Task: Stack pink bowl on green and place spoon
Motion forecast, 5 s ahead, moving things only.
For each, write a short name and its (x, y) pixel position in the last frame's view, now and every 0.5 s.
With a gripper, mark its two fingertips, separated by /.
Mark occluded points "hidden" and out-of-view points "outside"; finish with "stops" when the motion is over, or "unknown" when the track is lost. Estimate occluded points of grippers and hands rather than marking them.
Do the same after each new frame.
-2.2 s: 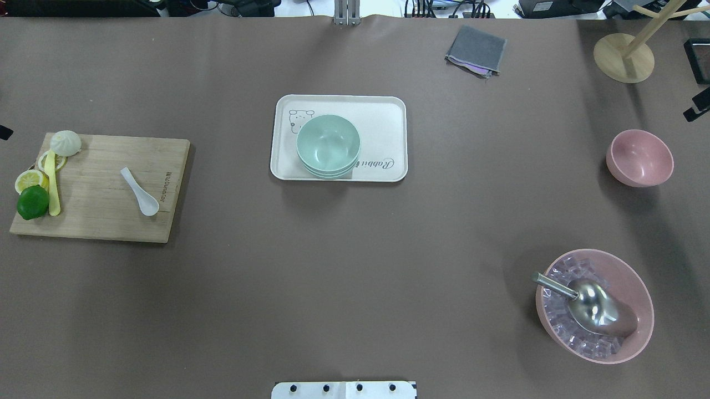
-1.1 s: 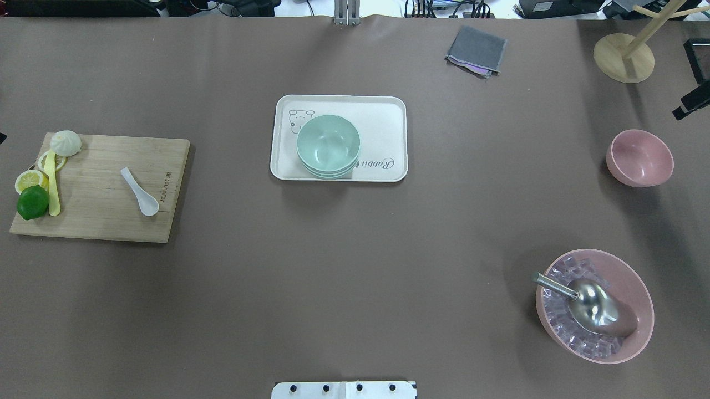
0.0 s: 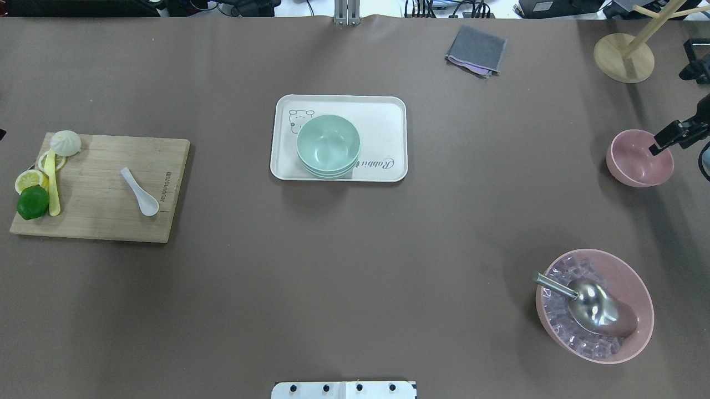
small pink bowl: (640, 158) (640, 158) (590, 136) (533, 112) (431, 102) (362, 102) (332, 103) (323, 117) (321, 126) (323, 132) (326, 136)
white soup spoon: (142, 194) (142, 194) (142, 194) (142, 194) (142, 194) (142, 194) (142, 194) (142, 194) (142, 194) (149, 194) (158, 194)
robot's left gripper: outside/(1, 136) outside/(4, 132) (14, 131)/(49, 136) (103, 142)/(140, 136) (122, 155)/(159, 147) (121, 159)/(157, 150) (120, 161)/(157, 150) (120, 162)/(157, 150) (118, 168)/(155, 155) (124, 182)/(157, 167) (136, 184)/(143, 181)
robot's right gripper: (653, 152)/(683, 145) (649, 163)/(659, 160) (638, 151)/(640, 151) (558, 120)/(560, 120) (448, 115)/(450, 116) (380, 120)/(382, 121) (360, 123)/(362, 124) (350, 138)/(352, 139) (344, 148)/(347, 150) (328, 135)/(359, 156) (327, 129)/(363, 154)

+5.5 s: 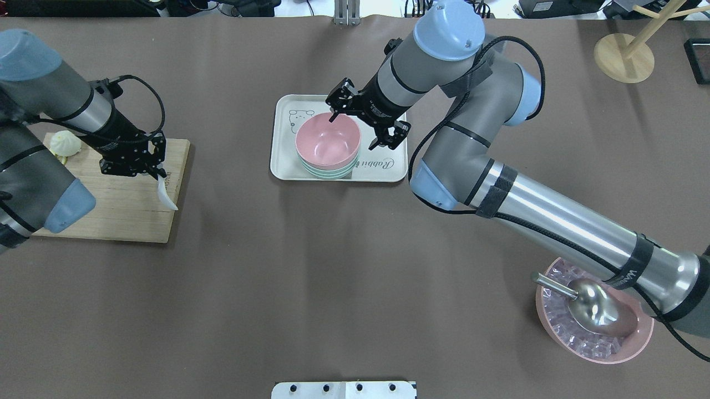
white soup spoon: (165, 194) (204, 170) (269, 143) (319, 136) (321, 134) stops
robot's left gripper: (159, 176)/(161, 175) (208, 144)/(210, 143) (270, 121)/(273, 120) (312, 115)/(314, 114) (297, 117)/(320, 107) (153, 122)/(192, 118) outside/(16, 135) outside outside stops
robot's right gripper: (333, 121)/(369, 147) (420, 99)/(455, 124) (538, 95)/(572, 114) (603, 105)/(638, 117) (613, 105)/(648, 117) (645, 107)/(681, 114) (696, 104)/outside outside stops

